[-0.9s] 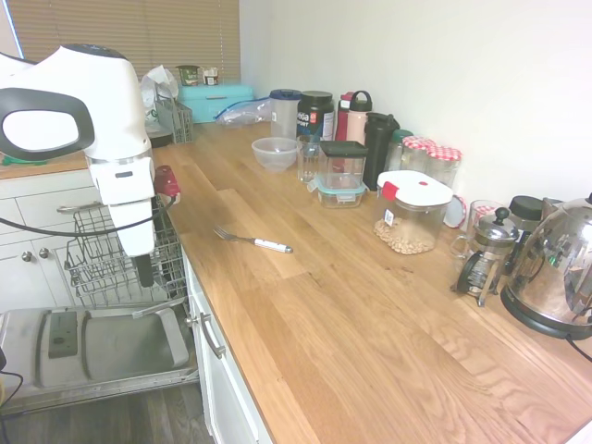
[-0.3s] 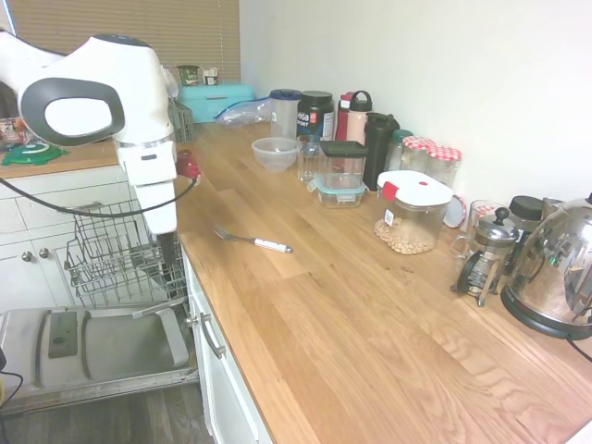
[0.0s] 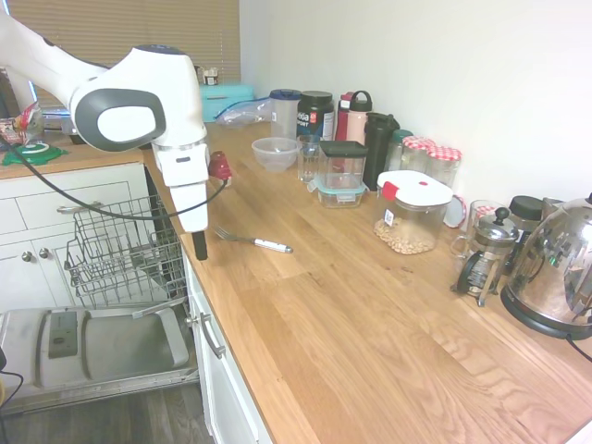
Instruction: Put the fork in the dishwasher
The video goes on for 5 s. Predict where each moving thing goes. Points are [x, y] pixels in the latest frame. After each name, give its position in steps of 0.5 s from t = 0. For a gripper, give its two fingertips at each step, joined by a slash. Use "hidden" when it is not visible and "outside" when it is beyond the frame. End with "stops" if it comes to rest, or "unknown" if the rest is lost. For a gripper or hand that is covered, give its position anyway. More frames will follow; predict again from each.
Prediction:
fork with white handle: [253, 241] [253, 241] [253, 241] [253, 241] [253, 241] [253, 242] [250, 241] [244, 227] [190, 201] [153, 197] [124, 200]
robot gripper with black fingers: [202, 260]/[198, 243] [228, 254]/[225, 237] [255, 248]/[252, 232] [261, 252]/[257, 236] [265, 255]/[262, 239] [266, 251]/[265, 243] [268, 246]/[267, 241] [264, 230]/[263, 226] [210, 203]/[209, 197] [173, 197]/[171, 192] [143, 199]/[140, 195]

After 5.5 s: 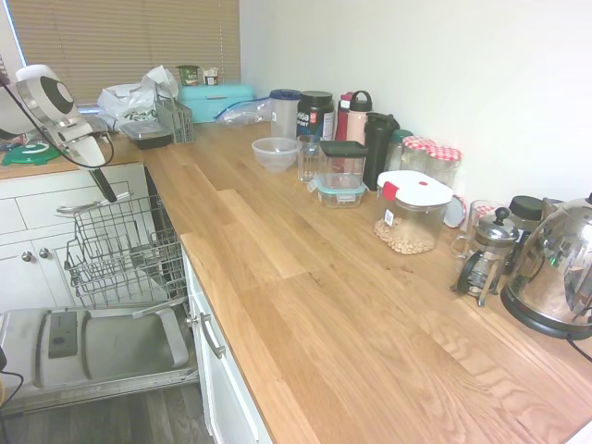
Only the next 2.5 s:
fork with white handle: [96, 203] [113, 225] [128, 245] [128, 253] stops
robot gripper with black fingers: [114, 202]/[110, 198] [128, 223]/[124, 220] [141, 242]/[136, 239] [140, 243]/[133, 240] [137, 236]/[128, 233] [133, 221]/[124, 218]

